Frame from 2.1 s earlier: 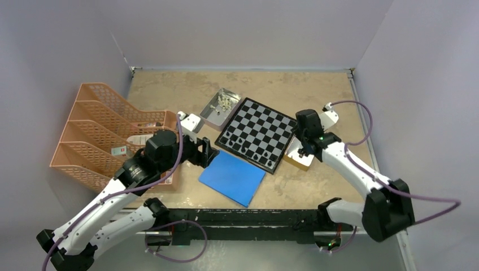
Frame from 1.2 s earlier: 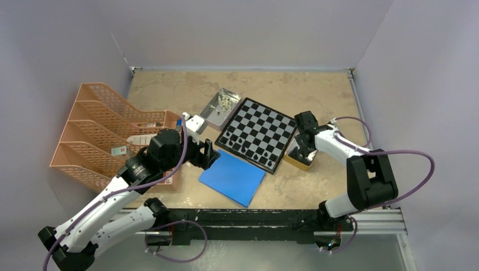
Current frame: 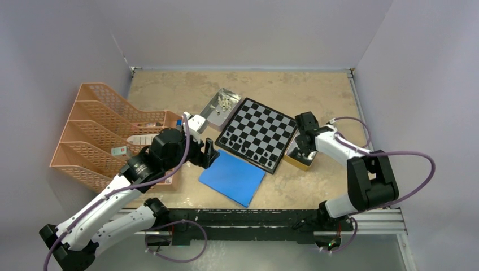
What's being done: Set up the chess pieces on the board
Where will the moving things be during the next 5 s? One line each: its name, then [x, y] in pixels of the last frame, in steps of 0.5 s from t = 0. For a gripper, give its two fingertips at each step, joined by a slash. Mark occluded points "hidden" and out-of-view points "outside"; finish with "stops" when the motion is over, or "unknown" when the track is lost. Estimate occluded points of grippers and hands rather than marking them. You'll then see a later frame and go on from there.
black chess piece: hidden hidden [284, 121] [256, 143] [254, 149] [253, 150] [252, 149] [251, 149] [251, 149] [252, 147] hidden
robot's left gripper: [205, 144]/[219, 153] [207, 147]/[221, 155] [222, 134]/[234, 139] [244, 128]/[249, 135] [253, 139]/[255, 143] [254, 144]/[255, 147] [255, 145]/[255, 147] [254, 147]/[254, 148] [255, 146]/[255, 148] [254, 144]/[254, 145] [246, 130]/[247, 131]
robot's right gripper: [301, 144]/[302, 146] [306, 130]/[308, 133] [286, 120]/[289, 121] [258, 146]/[259, 143] [257, 151]/[258, 147] [254, 152]/[255, 149] [253, 153]/[253, 150] [252, 153]/[253, 150] [252, 155]/[252, 152] [252, 156]/[254, 146] [261, 148]/[272, 136]

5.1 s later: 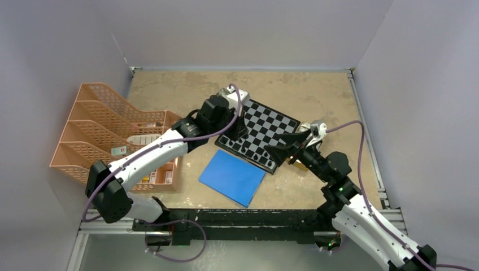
robot's left gripper: [246, 129]/[247, 130] [234, 136]/[236, 136] [236, 137]/[238, 138] [235, 141]/[237, 141] [236, 141]/[237, 141] [236, 141]/[237, 142] [236, 141]/[239, 142] [233, 139]/[240, 142] [225, 129]/[239, 134] [208, 135]/[227, 143] [206, 146]/[222, 157]
robot's right gripper: [265, 145]/[278, 135] [272, 142]/[287, 133] [273, 141]/[288, 133] [273, 141]/[288, 133] [273, 141]/[288, 134] [273, 141]/[288, 134] [273, 141]/[289, 134] [272, 141]/[287, 134] [270, 140]/[287, 142] [278, 133]/[294, 141] [304, 132]/[313, 139]

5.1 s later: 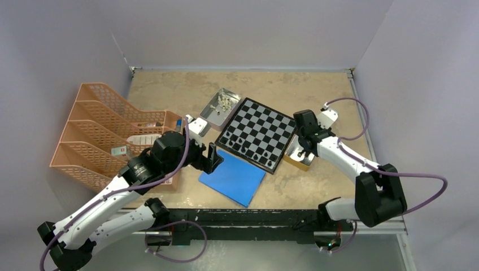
robot's left gripper: [207, 147]/[223, 158] [210, 151]/[224, 163] [213, 153]/[225, 167] stops
robot's right gripper: [305, 131]/[314, 137] [309, 122]/[319, 126] [309, 127]/[317, 126] [311, 134]/[317, 132] [312, 141]/[318, 138] [311, 141]/[317, 138] [308, 139]/[312, 137] [309, 140]/[313, 138] [312, 137]/[316, 136] [312, 141]/[316, 140] [311, 140]/[313, 139]

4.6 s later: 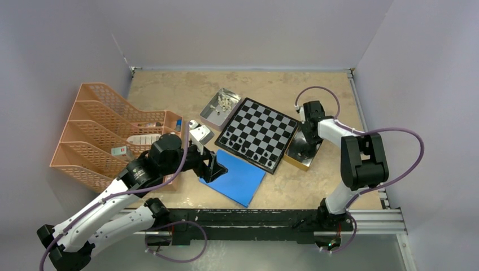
robot's right gripper: [311, 142]/[316, 140] [311, 140]/[313, 139] [307, 123]/[308, 123] [305, 126]/[309, 124] [308, 136]/[312, 134] [305, 142]/[311, 138] [302, 150]/[308, 145] [301, 154]/[306, 149] [304, 150]/[306, 148] [304, 148]/[310, 143] [302, 155]/[309, 149]

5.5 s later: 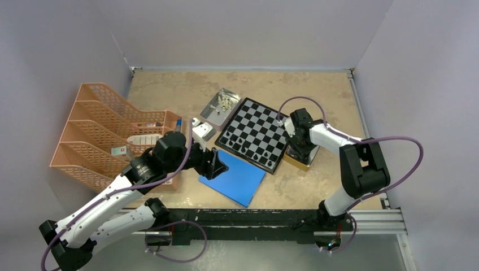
robot's right gripper: [302, 156]/[309, 150] [307, 152]/[311, 149] [308, 148]/[312, 145] [305, 153]/[313, 147] [305, 153]/[308, 150] [305, 144]/[308, 142] [306, 149]/[312, 144] [306, 150]/[312, 145] [301, 149]/[306, 144] stops

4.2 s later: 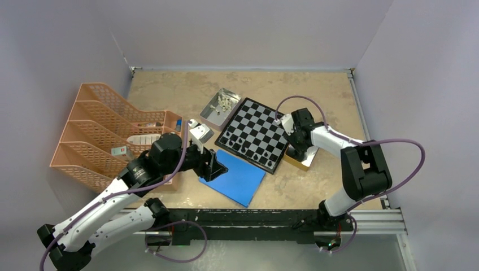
black chess piece: hidden hidden hidden hidden hidden [262, 109] [263, 117] [264, 118] [264, 118] [265, 120] [265, 122]
robot's left gripper: [218, 157]/[228, 168] [218, 157]/[228, 168] [218, 157]/[228, 168] [216, 155]/[227, 166] [220, 139]/[231, 147] [240, 120]/[249, 126] [253, 112]/[260, 122] [261, 119]/[265, 128] [264, 118]/[266, 123] [264, 119]/[264, 121] [263, 123]/[263, 125]
robot's right gripper: [299, 150]/[304, 145] [299, 149]/[302, 147] [301, 142]/[303, 140] [302, 121]/[304, 119] [281, 96]/[284, 96] [262, 112]/[263, 114] [265, 115]/[265, 117] [266, 115]/[265, 117] [266, 116]/[265, 118] [265, 117]/[264, 119] [263, 122]/[263, 127]

